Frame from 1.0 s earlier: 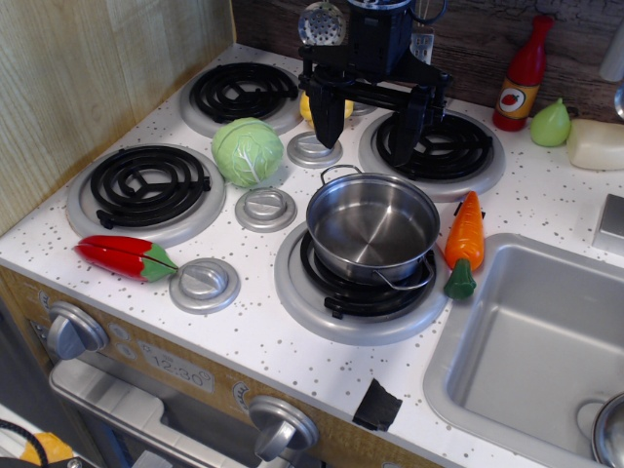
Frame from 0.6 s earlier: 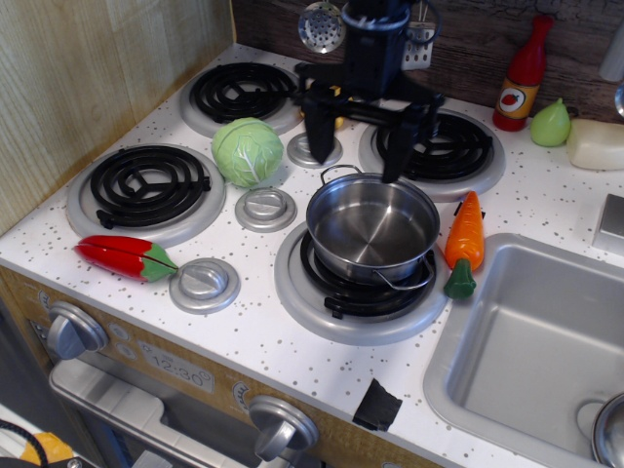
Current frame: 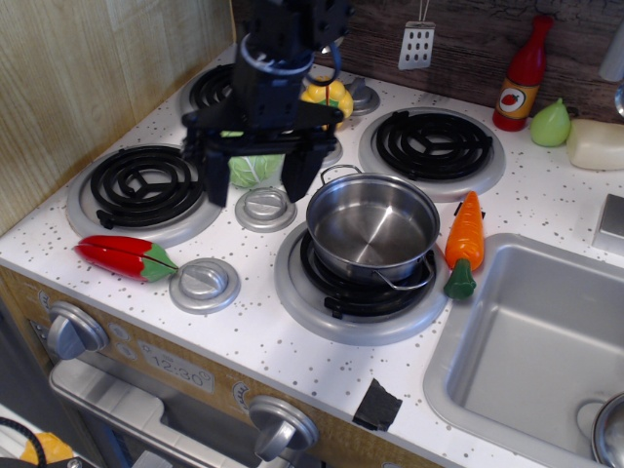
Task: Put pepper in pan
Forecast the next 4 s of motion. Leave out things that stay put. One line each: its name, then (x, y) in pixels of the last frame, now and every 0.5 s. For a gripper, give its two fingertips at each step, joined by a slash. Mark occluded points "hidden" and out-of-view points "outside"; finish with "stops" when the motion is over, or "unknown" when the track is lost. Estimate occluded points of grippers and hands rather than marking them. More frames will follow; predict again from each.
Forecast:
red toy chili pepper: (125, 257) (125, 257) (125, 257) (131, 253) (149, 245) (158, 247) (220, 198) (337, 193) (352, 218)
black robot gripper: (217, 206)/(293, 202) (165, 227)/(233, 206) (134, 246)/(194, 215) (127, 266)/(186, 233) (129, 273)/(184, 238) (136, 273)/(181, 245) (191, 220)/(238, 192) (301, 206)/(348, 181) (316, 205)/(371, 183)

